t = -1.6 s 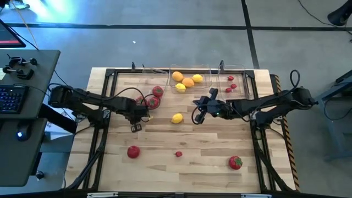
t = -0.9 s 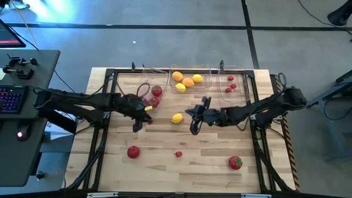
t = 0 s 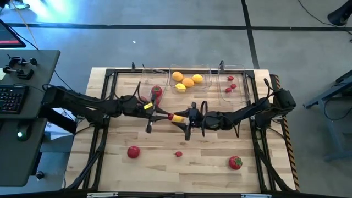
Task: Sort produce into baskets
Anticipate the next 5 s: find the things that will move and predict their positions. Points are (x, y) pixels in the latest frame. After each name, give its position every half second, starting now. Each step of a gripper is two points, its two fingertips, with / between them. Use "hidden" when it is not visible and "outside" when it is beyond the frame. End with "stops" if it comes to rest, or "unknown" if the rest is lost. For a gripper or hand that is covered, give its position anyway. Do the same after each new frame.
small red strawberry: (171, 117) (171, 116) (172, 116) (180, 106) hidden (227, 70) (227, 71) (227, 72) hidden hidden (227, 81)
robot's left gripper: (170, 115)/(170, 117) (172, 116)/(172, 118) (173, 115)/(172, 118) (169, 107)/(169, 114) (167, 99)/(167, 105) (164, 94)/(165, 97) (167, 87)/(167, 88) (163, 77)/(163, 78) (165, 76)/(165, 76) (160, 83)/(160, 83) (160, 108)/(160, 108)
robot's right gripper: (172, 121)/(174, 114) (172, 120)/(173, 114) (172, 118)/(173, 117) (176, 113)/(176, 113) (214, 80)/(215, 79) (227, 73)/(227, 72) (227, 74)/(228, 73) (226, 75)/(227, 75) (225, 79)/(227, 78) (226, 81)/(231, 80) (228, 79)/(237, 76)

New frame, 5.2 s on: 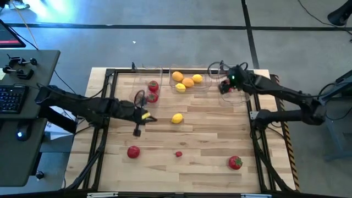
smooth round red fruit: (133, 152) (133, 152) (133, 152) hidden hidden hidden (147, 108) (143, 83) stops
robot's left gripper: (157, 119)/(157, 119) (143, 142)/(143, 144) (131, 143)/(131, 154) (133, 144)/(132, 155) (136, 145)/(134, 156) (140, 139)/(138, 148) (146, 103)/(146, 112) (140, 79)/(143, 86) stops
robot's right gripper: (222, 82)/(231, 77) (210, 103)/(216, 95) stops

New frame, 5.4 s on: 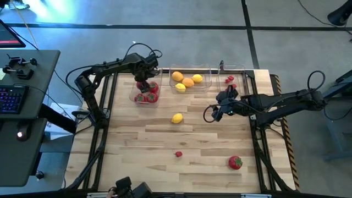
robot's left gripper: (140, 79)/(143, 88) (140, 78)/(143, 88) (153, 85)/(156, 95) (157, 103)/(157, 114) (158, 107)/(158, 118) (158, 107)/(158, 118) (158, 107)/(158, 118) (158, 107)/(158, 118) (158, 107)/(158, 118) (165, 113)/(164, 124) (165, 114)/(164, 125)
robot's right gripper: (210, 105)/(216, 97) (210, 105)/(216, 97) (204, 107)/(205, 105) (188, 135)/(189, 131) (181, 153)/(181, 145) (179, 157)/(178, 149) (179, 156)/(178, 148) (176, 158)/(175, 152) (178, 143)/(178, 140) (220, 86)/(222, 84) (227, 83)/(229, 82)

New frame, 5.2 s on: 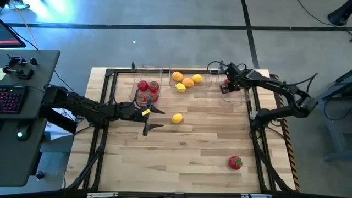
yellow lemon: (177, 118) (177, 118) (177, 118) (177, 118) (177, 118) (177, 118) hidden hidden hidden (197, 79) (198, 79)
robot's right gripper: (230, 87)/(232, 87) (233, 92)/(237, 91) (230, 87)/(239, 84) (201, 95)/(206, 88) (182, 120)/(184, 110) (178, 122)/(177, 111) (176, 124)/(173, 114) (177, 123)/(175, 115) (177, 114)/(176, 107) (191, 77)/(194, 72) (195, 77)/(198, 73)

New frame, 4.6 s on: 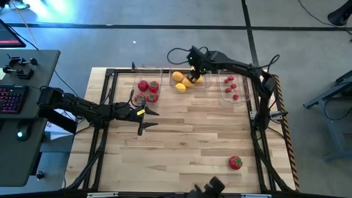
yellow lemon: (197, 79) (198, 79) hidden hidden (199, 84) (201, 85) (201, 85) hidden (201, 85) stops
robot's right gripper: (193, 74)/(197, 70) (195, 78)/(198, 73) (196, 83)/(197, 78) (196, 84)/(197, 78) (197, 85)/(199, 79) (196, 86)/(199, 78) (189, 80)/(190, 78) (203, 105)/(203, 105) (221, 143)/(221, 143) (230, 164)/(236, 158) (229, 167)/(238, 158)

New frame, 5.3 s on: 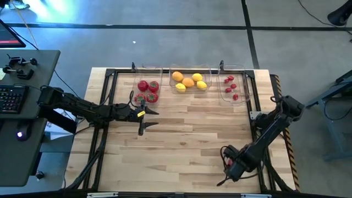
red tomato with green leaves: (234, 162) (232, 162) (214, 145) (182, 116) (167, 94) (158, 80) (156, 76) (156, 78) (155, 80) stops
robot's left gripper: (159, 115)/(159, 123) (159, 115)/(159, 123) (157, 112)/(158, 119) (152, 107)/(152, 107) (150, 102)/(150, 103) (143, 102)/(143, 102) stops
robot's right gripper: (231, 169)/(239, 159) (231, 169)/(237, 161) (216, 153)/(221, 146) (179, 120)/(183, 113) (165, 97)/(170, 90) (158, 82)/(163, 76) (156, 77)/(161, 72) (154, 79)/(160, 75) (152, 80)/(158, 77) (151, 80)/(158, 76) (148, 80)/(157, 74)

